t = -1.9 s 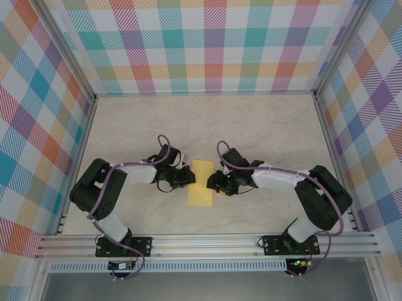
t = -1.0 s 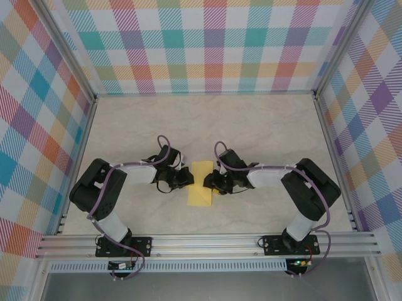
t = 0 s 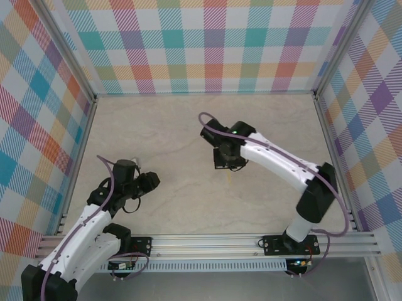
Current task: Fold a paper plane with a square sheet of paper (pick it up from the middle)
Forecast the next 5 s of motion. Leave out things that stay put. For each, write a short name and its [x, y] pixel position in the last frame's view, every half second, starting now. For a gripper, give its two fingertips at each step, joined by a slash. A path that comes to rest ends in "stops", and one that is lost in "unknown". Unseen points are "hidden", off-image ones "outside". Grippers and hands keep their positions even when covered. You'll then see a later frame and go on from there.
yellow sheet of paper: [229, 168] [213, 180] [206, 183] stops
robot's left gripper: [151, 182]/[157, 179] [134, 189]/[142, 183] [148, 186]/[155, 181] [171, 180]/[177, 177] [194, 167]/[197, 166] [195, 170]/[197, 169] stops
robot's right gripper: [227, 164]/[228, 164] [193, 189]/[201, 186] [203, 186]/[208, 186] [197, 192]/[199, 193] [204, 190]/[209, 192] [214, 197]/[222, 200] [210, 195]/[217, 198] [205, 200]/[214, 204] [198, 205]/[207, 210] [201, 195]/[209, 201] [215, 192]/[224, 197]

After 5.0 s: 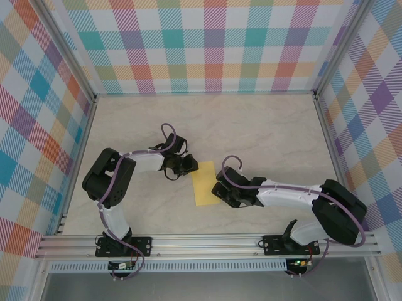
robot's left gripper: [195, 170]/[197, 169] [195, 170]/[197, 169] [195, 170]/[197, 170] [195, 170]/[197, 170] [195, 171]/[197, 170] [194, 170]/[196, 169] [194, 170]/[196, 169] [194, 171]/[196, 170] [187, 172]/[193, 170] [187, 188]/[197, 190] [195, 203]/[206, 214]
robot's right gripper: [215, 192]/[224, 197] [214, 197]/[221, 201] [213, 198]/[219, 200] [203, 189]/[211, 194] [211, 183]/[220, 187] [208, 187]/[215, 190] [204, 180]/[214, 185] [205, 177]/[213, 182] [205, 179]/[208, 180] [204, 178]/[205, 179] [204, 178]/[205, 179]

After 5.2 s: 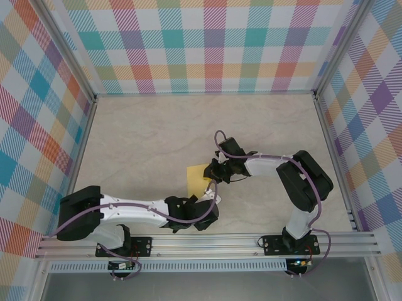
robot's left gripper: [199, 203]/[209, 215] [201, 204]/[203, 206] [197, 201]/[207, 209] [198, 200]/[207, 209] [202, 201]/[202, 201] [195, 200]/[195, 200] [193, 199]/[193, 199] [190, 197]/[190, 197] [188, 194]/[188, 194] stops
robot's right gripper: [203, 178]/[205, 179] [204, 178]/[206, 179] [203, 178]/[205, 179] [203, 178]/[205, 179] [204, 178]/[206, 179] [209, 175]/[215, 178] [199, 174]/[201, 175] [200, 179]/[202, 179] stops

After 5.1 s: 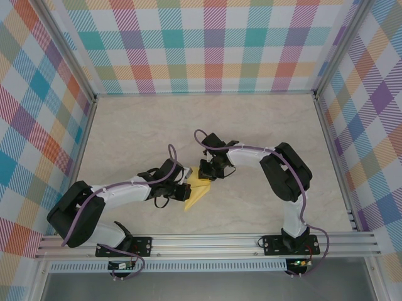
robot's right gripper: [201, 179]/[202, 179] [201, 179]/[202, 179] [201, 179]/[203, 179] [201, 179]/[203, 179] [214, 170]/[215, 171] [197, 206]/[197, 207] [191, 204]/[191, 204] [190, 202]/[190, 202] [190, 203]/[190, 203] [191, 200]/[192, 200] [194, 199]/[194, 199]

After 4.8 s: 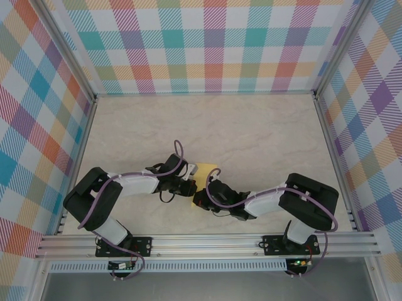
robot's right gripper: [194, 198]/[194, 198] [194, 200]/[194, 200] [200, 194]/[200, 194] [202, 192]/[203, 192] [205, 194]/[206, 194] [210, 185]/[210, 185] [209, 187]/[209, 187] [210, 187]/[210, 187] [215, 184]/[215, 184] [213, 178]/[213, 178] [215, 182]/[215, 182]

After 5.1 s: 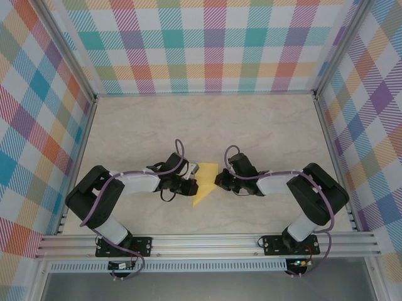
robot's left gripper: [196, 191]/[196, 191] [196, 191]/[196, 191] [193, 190]/[198, 191] [194, 185]/[199, 186] [202, 198]/[205, 197] [198, 203]/[200, 203] stops
robot's right gripper: [215, 182]/[215, 182] [207, 182]/[207, 182] [208, 185]/[208, 185] [208, 185]/[209, 185] [209, 185]/[209, 185] [210, 185]/[211, 186] [201, 187]/[202, 187] [205, 189]/[205, 189] [220, 180]/[220, 180] [203, 181]/[203, 182] [200, 191]/[200, 191]

